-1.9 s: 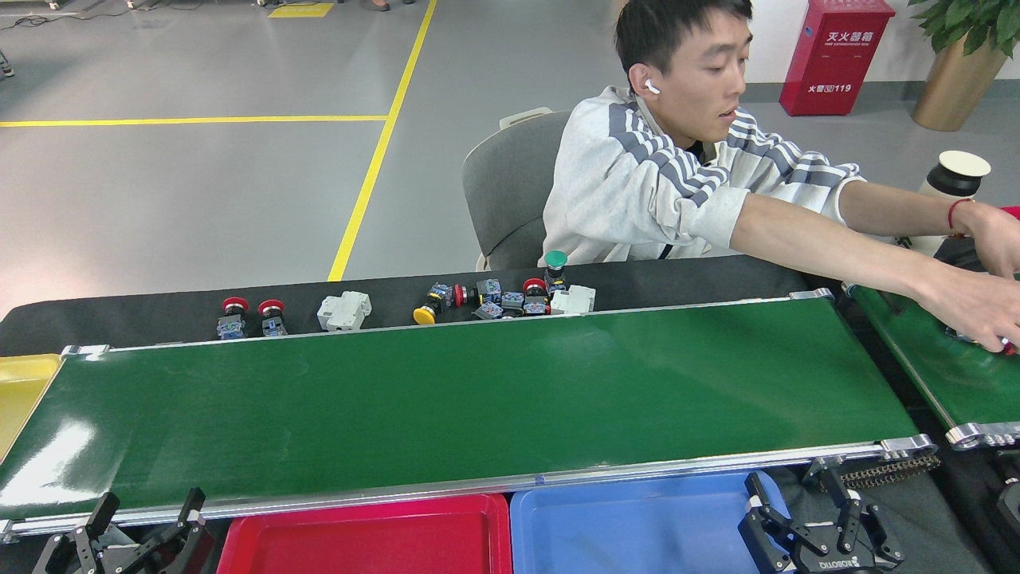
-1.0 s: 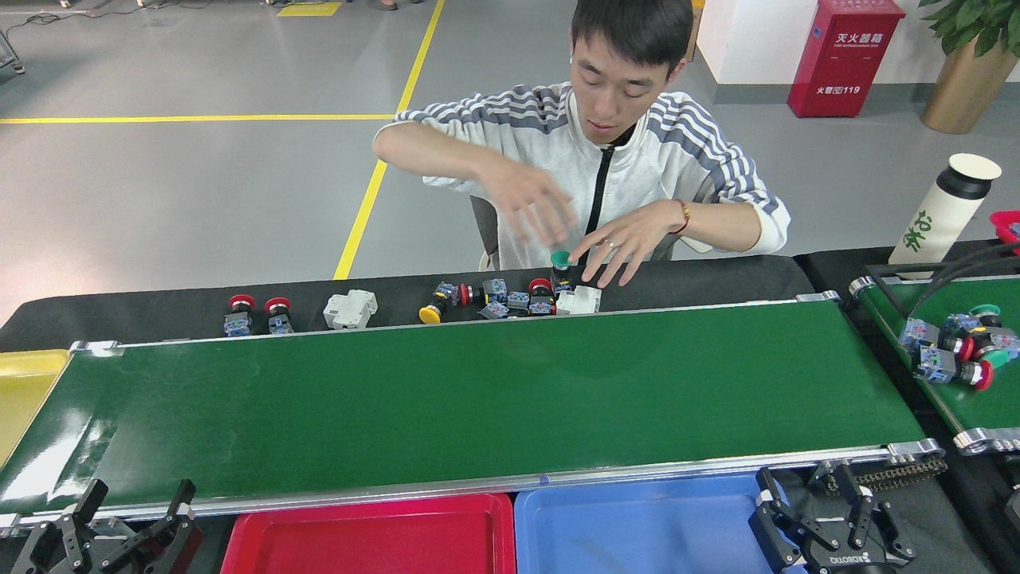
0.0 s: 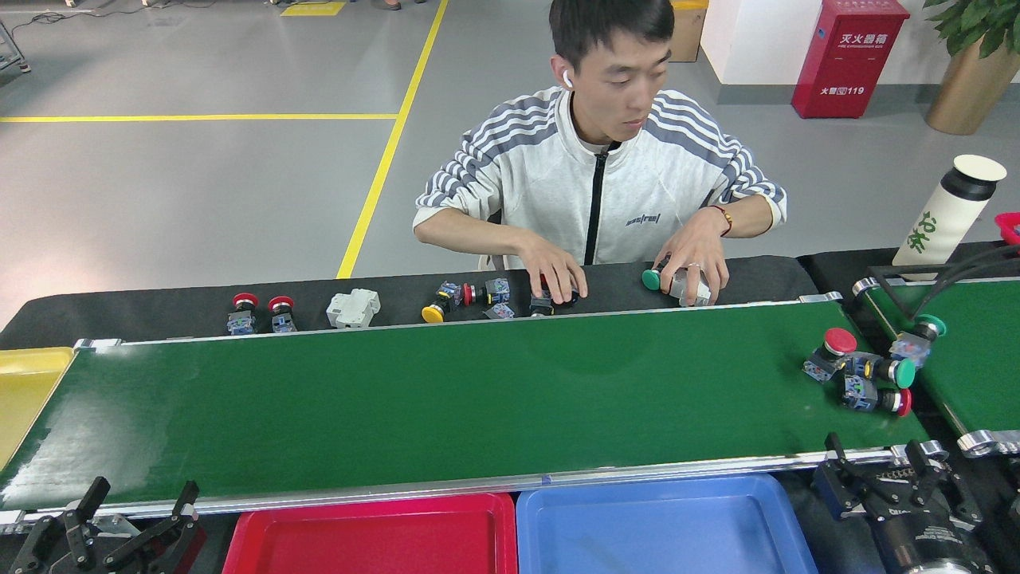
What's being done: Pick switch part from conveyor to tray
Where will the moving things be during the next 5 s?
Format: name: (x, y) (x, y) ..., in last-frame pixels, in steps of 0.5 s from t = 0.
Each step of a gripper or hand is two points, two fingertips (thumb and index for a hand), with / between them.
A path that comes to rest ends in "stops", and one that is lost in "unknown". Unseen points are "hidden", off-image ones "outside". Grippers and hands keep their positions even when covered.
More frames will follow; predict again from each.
red push-button switch: (875, 397) (846, 400) (807, 399) (771, 396) (740, 383) (624, 413) (393, 516) (282, 571) stops
red push-button switch: (829, 354) (797, 355) (764, 358) (734, 357) (702, 353) (676, 351) (652, 355) (616, 356) (583, 358) (555, 359) (524, 361)
green push-button switch: (880, 370) (848, 373) (808, 374) (779, 371) (759, 363) (736, 364) (706, 375) (672, 376) (639, 378) (611, 379) (548, 398)
green push-button switch: (916, 340) (864, 350) (827, 355) (797, 356) (788, 367) (776, 379) (750, 383) (715, 384) (681, 385) (653, 383) (620, 379)
red push-button switch: (561, 292) (824, 256) (951, 332) (929, 358) (871, 376) (826, 391) (800, 394) (764, 395) (730, 397) (701, 400) (669, 402)
green push-button switch: (665, 281) (930, 265) (991, 322) (958, 340) (897, 358) (849, 372) (823, 377) (788, 378) (754, 379) (728, 382) (696, 385)
white circuit breaker: (690, 289) (913, 255) (1005, 309) (997, 333) (965, 338) (937, 344) (911, 354) (871, 364) (840, 369) (815, 373) (785, 375)
red push-button switch: (486, 293) (486, 293) (486, 293) (487, 293) (510, 294) (573, 275) (800, 291) (995, 356) (952, 352) (894, 362) (831, 369)
green push-button switch: (499, 311) (499, 311) (499, 311) (500, 311) (522, 307) (582, 289) (650, 265) hidden (1001, 380) (945, 398) (870, 411)
green push-button switch: (540, 305) (542, 303) (542, 303) (543, 303) (558, 298) (611, 277) (677, 249) hidden (984, 329) (959, 337) (926, 347)
white circuit breaker: (354, 308) (354, 308) (354, 308) (356, 308) (357, 308) (359, 307) (363, 306) (361, 307) (359, 307) (413, 300) (529, 290)
yellow push-button switch: (441, 303) (441, 303) (441, 303) (443, 303) (447, 303) (452, 302) (456, 301) (473, 301) (495, 300) (492, 301) (547, 298)
red push-button switch: (244, 314) (244, 314) (244, 314) (247, 313) (247, 312) (250, 312) (255, 311) (252, 312) (254, 313) (331, 307) (455, 297)
red push-button switch: (282, 314) (282, 314) (282, 314) (285, 313) (285, 312) (288, 312) (293, 311) (290, 312) (291, 312) (361, 306) (478, 294)
hand on the left: (575, 274)/(582, 295) (846, 248)/(841, 285) (967, 260)/(956, 292) (557, 221)/(546, 248) (485, 258)/(467, 279) (493, 292)/(474, 308) (491, 292)/(478, 306) (483, 276)/(463, 288) (407, 275)/(379, 288) (370, 301)/(344, 321) (493, 282)/(469, 309)
hand on the right: (655, 266)/(663, 290) (910, 270)/(948, 261) (984, 258)/(1017, 240) (596, 260)/(612, 278) (512, 277)/(521, 296) (558, 273)/(568, 290) (788, 292)/(806, 300) (833, 299)/(849, 306) (540, 253)/(553, 278) (465, 290)/(476, 312) (518, 278)/(530, 305)
robot's left gripper: (108, 484)/(191, 487) (108, 484)/(191, 488) (111, 488)/(194, 490) (112, 483)/(194, 484) (113, 482)/(195, 484) (114, 486)/(197, 488) (139, 483)/(218, 488) (137, 494)/(216, 497) (152, 495)/(229, 500) (187, 493)/(260, 503) (188, 494)/(261, 504)
robot's right gripper: (912, 445)/(837, 439) (919, 418)/(845, 411) (838, 414)/(772, 413) (784, 380)/(742, 379) (738, 376)/(735, 376) (649, 361)/(646, 362) (439, 479)/(401, 552) (683, 445)/(617, 454) (701, 401)/(635, 398) (623, 382)/(586, 383) (585, 380)/(583, 380)

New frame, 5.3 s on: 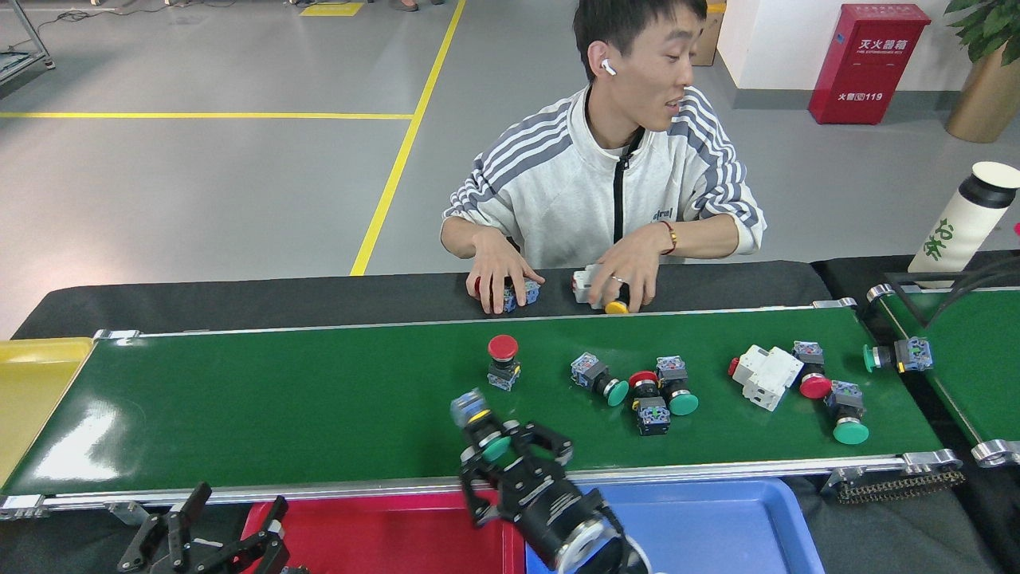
red push-button switch: (504, 362) (469, 364) (430, 366) (398, 368) (375, 375) (302, 437) hidden hidden hidden hidden (256, 571)
green push-button switch: (599, 379) (566, 381) (527, 381) (496, 382) (467, 384) (440, 386) (405, 388) (364, 393) (321, 399) (296, 397) (288, 389)
red push-button switch: (649, 403) (614, 403) (575, 403) (541, 403) (534, 389) (519, 383) (445, 482) (382, 571) hidden hidden hidden
green push-button switch: (676, 386) (643, 386) (604, 386) (571, 386) (561, 377) (545, 372) (471, 463) (405, 546) stops
white circuit breaker: (765, 376) (732, 378) (693, 376) (661, 376) (634, 376) (610, 375) (575, 376) (536, 379) (495, 383) (465, 385) (436, 386)
red push-button switch: (811, 370) (778, 370) (739, 369) (706, 370) (678, 371) (655, 373) (620, 373) (581, 374) (540, 377) (510, 378) (481, 379)
green push-button switch: (846, 413) (812, 413) (771, 412) (737, 411) (707, 414) (679, 417) (643, 418) (602, 419) (558, 421) (527, 423) (495, 425)
green push-button switch: (897, 356) (876, 399) (835, 402) (802, 402) (773, 404) (746, 409) (710, 409) (669, 408) (627, 409) (595, 411) (560, 405)
white circuit breaker: (596, 287) (753, 223) (961, 318) (962, 346) (913, 359) (884, 372) (850, 375) (811, 374) (769, 372) (738, 374) (710, 378)
yellow push-button switch: (617, 297) (798, 230) hidden (1001, 351) (972, 355) (931, 363) (891, 370) (849, 374) (807, 372) (776, 375) (748, 378)
red push-button switch: (499, 295) (508, 297) (495, 297) (632, 225) (928, 313) (976, 351) (929, 362) (877, 369) (832, 368) (803, 370) (775, 374)
red push-button switch: (524, 290) (530, 290) (519, 289) (640, 209) (943, 311) (1005, 345) (966, 344) (916, 348) (866, 362) (837, 366) (810, 370)
hand on the left: (542, 281)/(521, 305) (535, 279)/(527, 305) (526, 278)/(525, 303) (651, 212)/(652, 240) (924, 315)/(947, 313) (752, 216)/(769, 209) (673, 213)/(685, 214) (653, 239)/(663, 246) outside outside outside
hand on the right: (591, 282)/(594, 305) (749, 205)/(767, 224) (943, 281)/(984, 288) (693, 263)/(702, 279) (643, 265)/(642, 282) (635, 265)/(638, 279) outside outside outside outside outside
robot's left gripper: (208, 491)/(279, 504) (246, 455)/(314, 473) (346, 386)/(406, 409) (367, 371)/(424, 387) (387, 359)/(392, 361) (335, 396)/(338, 397) (304, 498)/(331, 510) (261, 473)/(327, 496) (256, 430)/(320, 440) (280, 394)/(338, 398) (297, 384)/(298, 384)
robot's right gripper: (497, 414)/(475, 428) (477, 454)/(420, 505) (645, 417)/(576, 421) (584, 416)/(519, 427) (579, 383)/(518, 394) (535, 376)/(532, 377) (467, 400)/(430, 431) (438, 480)/(393, 548) (637, 444)/(568, 451) (666, 411)/(599, 417) (607, 389)/(546, 403)

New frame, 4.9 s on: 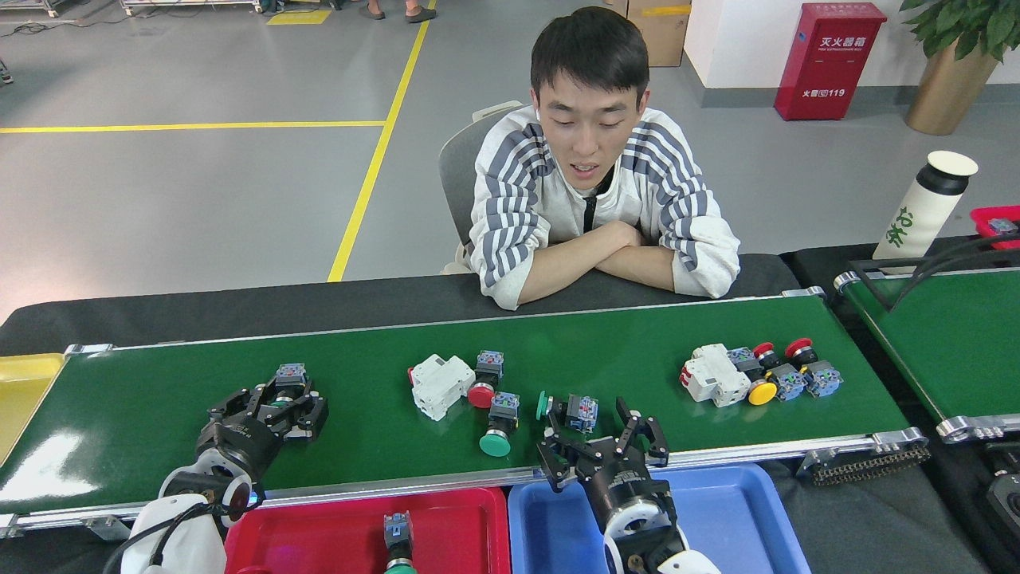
green push-button switch: (288, 391) (310, 462) (337, 530) (355, 549) (351, 550) (352, 550) (355, 546) (360, 542) (361, 543) (355, 548) (345, 554)
white circuit breaker: (440, 386) (416, 387) (385, 390) (352, 394) (310, 398) (280, 400) (261, 387) (272, 362) (231, 353) (192, 433) (223, 443)
red push-button switch: (486, 379) (461, 381) (431, 384) (398, 387) (356, 392) (327, 394) (319, 372) (319, 363) (293, 363) (252, 370) (205, 380)
green push-button switch: (500, 424) (474, 428) (441, 431) (406, 434) (363, 440) (332, 442) (311, 435) (299, 435) (261, 438) (215, 446) (164, 459)
green push-button switch: (567, 411) (527, 401) hidden hidden hidden hidden hidden hidden hidden hidden hidden
white circuit breaker: (714, 376) (691, 381) (662, 384) (631, 386) (589, 389) (560, 391) (531, 389) (504, 378) (500, 371) (587, 399) (704, 513)
yellow push-button switch: (752, 376) (730, 381) (700, 384) (669, 387) (627, 389) (598, 391) (569, 387) (542, 355) (523, 353) (484, 356) (441, 362)
red push-button switch: (778, 371) (757, 377) (728, 381) (698, 383) (657, 384) (627, 387) (599, 384) (576, 365) (553, 368) (514, 376) (473, 378)
red push-button switch: (813, 368) (793, 374) (765, 377) (735, 379) (694, 381) (665, 383) (637, 385) (612, 388) (583, 389) (545, 391) (501, 396)
robot's left gripper: (298, 385)/(300, 385) (320, 432)/(323, 433) (317, 494)/(368, 536) (155, 497)/(227, 498) (185, 460)/(253, 460) (241, 414)/(303, 418) (260, 385)/(274, 386) (270, 371)/(273, 371) (218, 369)/(221, 370) (177, 448)/(181, 448) (226, 459)/(229, 461)
robot's right gripper: (623, 404)/(560, 417) (528, 397)/(526, 398) (476, 446)/(469, 452) (458, 497)/(407, 565) (641, 468)/(571, 475) (607, 432)/(541, 440) (569, 418)/(506, 434) (533, 370)/(503, 378) (495, 377)/(494, 377) (617, 410)/(616, 411) (750, 508)/(709, 559)

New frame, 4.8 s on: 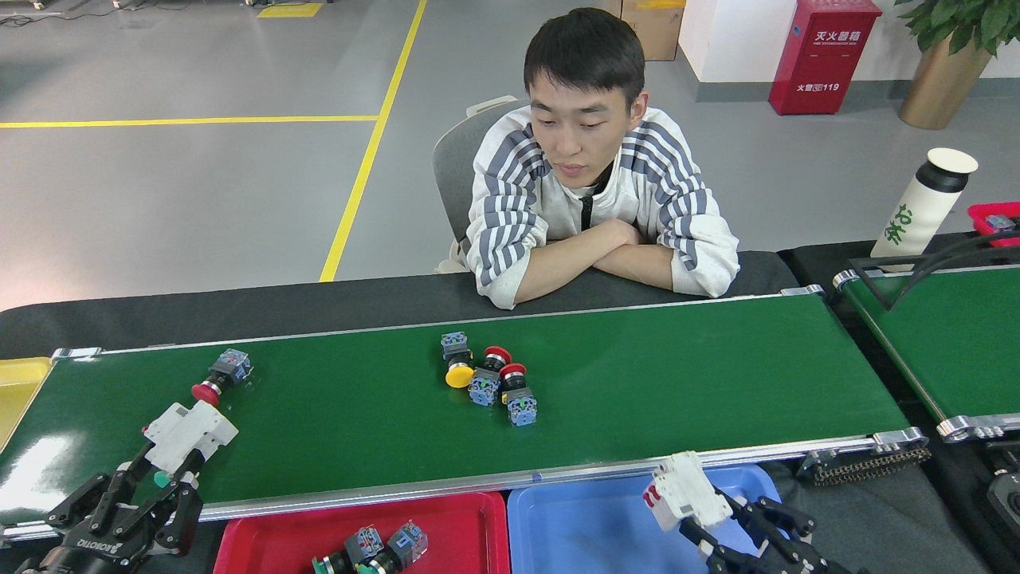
white circuit breaker: (190, 437) (304, 461) (490, 514) (596, 568) stops
red push-button switch: (222, 376) (176, 387) (137, 392) (102, 397) (71, 399) (42, 402) (22, 403) hidden hidden hidden hidden
green push-button switch: (180, 456) (134, 466) (92, 475) (52, 480) (24, 483) hidden hidden hidden hidden hidden hidden
white circuit breaker: (685, 491) (728, 542) stops
yellow push-button switch: (457, 360) (414, 364) (378, 369) (346, 374) (315, 377) (285, 379) (258, 377) (241, 367) (212, 365) (186, 368) (154, 371)
red push-button switch: (489, 376) (446, 380) (410, 385) (376, 390) (345, 393) (314, 395) (285, 395) (265, 388) (257, 370) (290, 422) (403, 515)
red push-button switch: (518, 394) (473, 400) (437, 404) (401, 409) (370, 412) (338, 415) (314, 412) (301, 403) (284, 405) (255, 409) (220, 413)
robot's left gripper: (184, 452)/(188, 453) (272, 469)/(276, 471) (500, 540)/(505, 549) (524, 512)/outside (217, 467)/(285, 486) (217, 441)/(286, 450) (226, 408)/(290, 417) (253, 395)/(257, 396) (252, 387)/(254, 388) (264, 418)/(266, 420) (350, 505)/(397, 563)
robot's right gripper: (705, 509)/(697, 519) (803, 492)/(754, 528) (877, 483)/(807, 487) (887, 482)/(815, 483) (875, 451)/(804, 455) (836, 457)/(768, 464) (826, 462)/(758, 471) (820, 470)/(753, 480) stops

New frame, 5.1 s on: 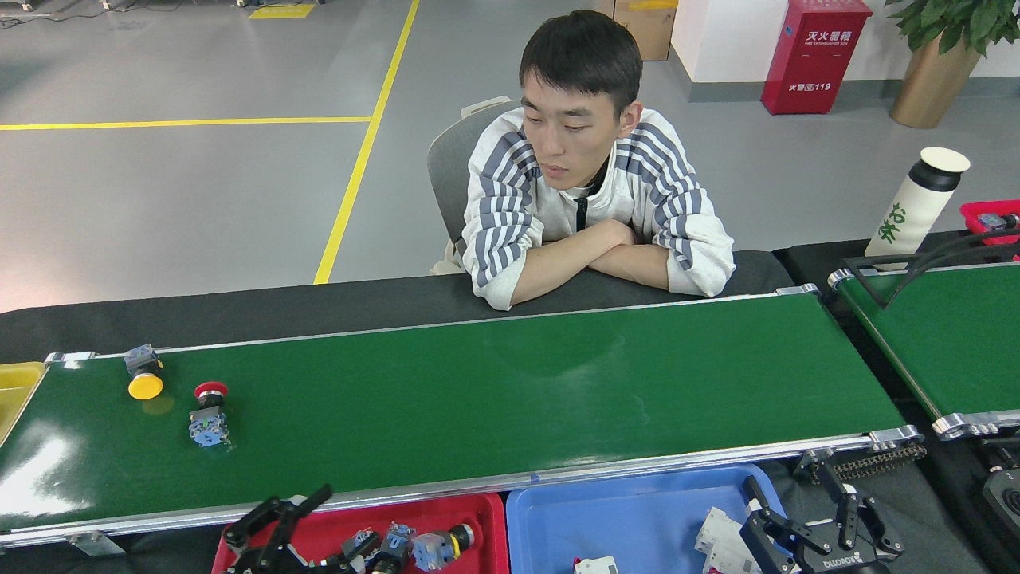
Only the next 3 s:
yellow push-button switch: (143, 371) (114, 373) (82, 373) (49, 377) (18, 393) (10, 403) (11, 403)
red push-button switch: (209, 415) (176, 416) (143, 418) (121, 417) (162, 435) (281, 496) (366, 541)
robot's left gripper: (333, 496)/(383, 549) (163, 490)/(233, 499) (103, 443)/(174, 436) (132, 407)/(133, 407) (151, 398)/(153, 398) (324, 492)/(337, 507) (324, 489)/(375, 544)

